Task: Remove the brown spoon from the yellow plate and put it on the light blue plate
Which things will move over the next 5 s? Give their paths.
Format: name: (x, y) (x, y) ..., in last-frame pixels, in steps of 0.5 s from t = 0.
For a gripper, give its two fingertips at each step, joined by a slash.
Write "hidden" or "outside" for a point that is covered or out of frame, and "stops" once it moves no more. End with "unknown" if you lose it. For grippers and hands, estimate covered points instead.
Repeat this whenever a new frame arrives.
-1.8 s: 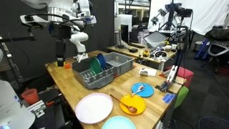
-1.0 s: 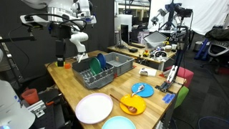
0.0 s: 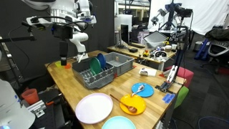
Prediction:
gripper: (65, 65)/(65, 61) (80, 63)/(77, 60) (85, 63)/(80, 60) (85, 63)/(80, 60) (86, 63)/(82, 60) (96, 67)/(94, 59) (107, 78)/(109, 69) (115, 83)/(118, 73) (115, 82)/(118, 73) (119, 91)/(125, 81) (122, 102)/(129, 93)

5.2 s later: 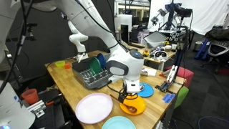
brown wooden spoon: (125, 104) (125, 104) (125, 104) (125, 104) (126, 103) (126, 103) (128, 101) (130, 95) (130, 96) (128, 99) (127, 100)
gripper: (123, 103)/(130, 95) (120, 105)/(129, 98) (120, 107)/(129, 101) (123, 108)/(129, 103) (123, 108)/(129, 103) (126, 106)/(128, 105) (127, 105)/(128, 104) (132, 95)/(133, 94) (131, 97)/(132, 96) (127, 103)/(129, 102) (127, 103)/(129, 102)

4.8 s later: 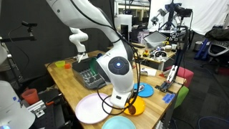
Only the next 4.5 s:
brown wooden spoon: (127, 100) (127, 101) (125, 113) (123, 116) (123, 116) (122, 120) hidden hidden hidden hidden
gripper: (127, 103)/(129, 102) (128, 103)/(129, 103) (128, 113)/(129, 113) (125, 116)/(127, 116) (125, 116)/(127, 116) (125, 122)/(127, 122) outside outside outside (123, 123)/(140, 126)

